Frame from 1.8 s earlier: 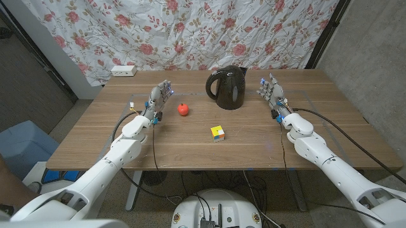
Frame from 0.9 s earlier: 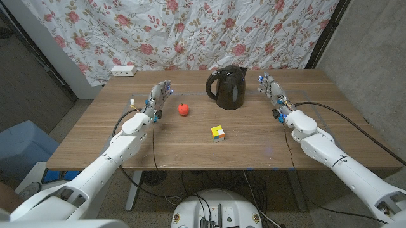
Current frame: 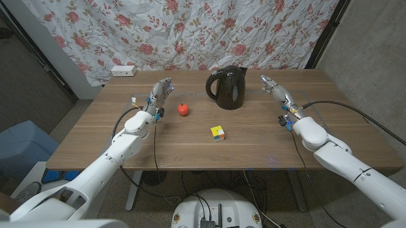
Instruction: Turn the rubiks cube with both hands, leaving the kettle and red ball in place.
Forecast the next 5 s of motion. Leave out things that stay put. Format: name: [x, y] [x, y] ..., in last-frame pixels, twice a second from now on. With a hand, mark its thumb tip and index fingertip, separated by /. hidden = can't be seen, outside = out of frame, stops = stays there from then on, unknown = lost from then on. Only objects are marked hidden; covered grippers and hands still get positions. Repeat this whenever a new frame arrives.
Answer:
left robot hand: [171, 79]/[169, 78] [169, 79]/[167, 78] [167, 79]/[167, 78] [167, 79]/[167, 78] [166, 81]/[165, 80] [165, 82]/[164, 82] [165, 83]/[163, 82] [165, 84]/[163, 83] stops
right robot hand: [263, 89]/[261, 76] [253, 85]/[255, 78] [244, 95]/[247, 82] [236, 103]/[238, 87] [233, 110]/[232, 91] [233, 116]/[228, 95] [231, 121]/[225, 100] [227, 126]/[222, 103] [224, 130]/[218, 108] [223, 134]/[216, 112] [223, 137]/[216, 116]

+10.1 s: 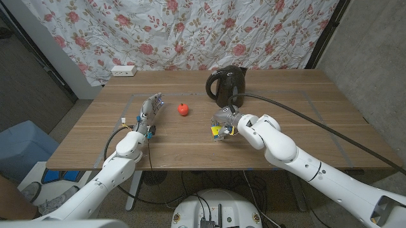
small Rubik's cube: [218, 133] [218, 132] [219, 129] [218, 125] [218, 121] [217, 117] [218, 113] [221, 109] [224, 106] [228, 105] [231, 104]
left robot hand: [161, 94]/[160, 92] [162, 94]/[160, 94] [163, 94]/[161, 93] [164, 92]/[163, 91] [165, 91]/[165, 89] [167, 90]/[167, 88] [171, 89]/[173, 86] [178, 87]/[180, 85] [185, 87]/[189, 84] [193, 87]/[198, 84] [202, 89]/[205, 85]
right robot hand: [220, 135]/[213, 124] [221, 134]/[213, 123] [221, 131]/[214, 120] [222, 127]/[214, 116] [222, 123]/[214, 112] [221, 120]/[216, 108] [221, 117]/[217, 104] [225, 112]/[222, 100] [228, 110]/[226, 98] [232, 110]/[232, 97] [236, 108]/[236, 96]

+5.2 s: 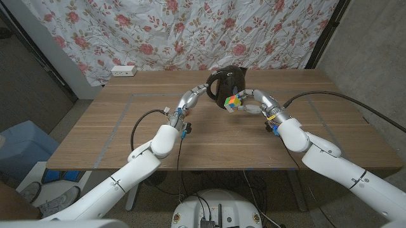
small Rubik's cube: [232, 103] [234, 102] [236, 101] [236, 100] [236, 99] [236, 98] stops
left robot hand: [206, 89]/[207, 85] [211, 91]/[213, 85] [217, 93]/[217, 86] [221, 94]/[221, 87] [224, 96]/[224, 89] [228, 97]/[227, 90] [230, 97]/[230, 92] stops
right robot hand: [238, 108]/[237, 96] [239, 106]/[239, 95] [241, 105]/[241, 94] [241, 104]/[242, 94] [241, 103]/[242, 93] [240, 102]/[242, 92] [240, 101]/[242, 91] stops

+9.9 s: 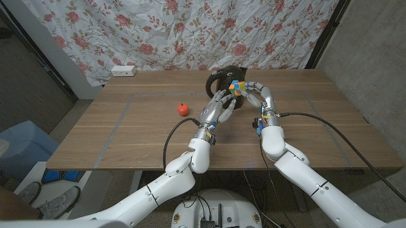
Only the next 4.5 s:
small Rubik's cube: [237, 88] [238, 88] [239, 89] [239, 89] [238, 90] [237, 92] [235, 95] [234, 98] [234, 100] [232, 103]
left robot hand: [235, 99]/[233, 95] [235, 99]/[234, 95] [233, 98]/[232, 93] [228, 96]/[227, 90] [222, 92]/[221, 87] [214, 87]/[213, 83] [205, 84]/[204, 79] [196, 81]/[196, 76] [188, 79]/[187, 75] [182, 78]/[182, 74]
right robot hand: [239, 91]/[245, 84] [241, 91]/[246, 84] [241, 91]/[247, 85] [241, 92]/[247, 85] [241, 93]/[245, 86] [240, 95]/[243, 87] [239, 98]/[240, 88] [238, 101]/[238, 91] [236, 103]/[236, 93] [233, 105]/[234, 95]

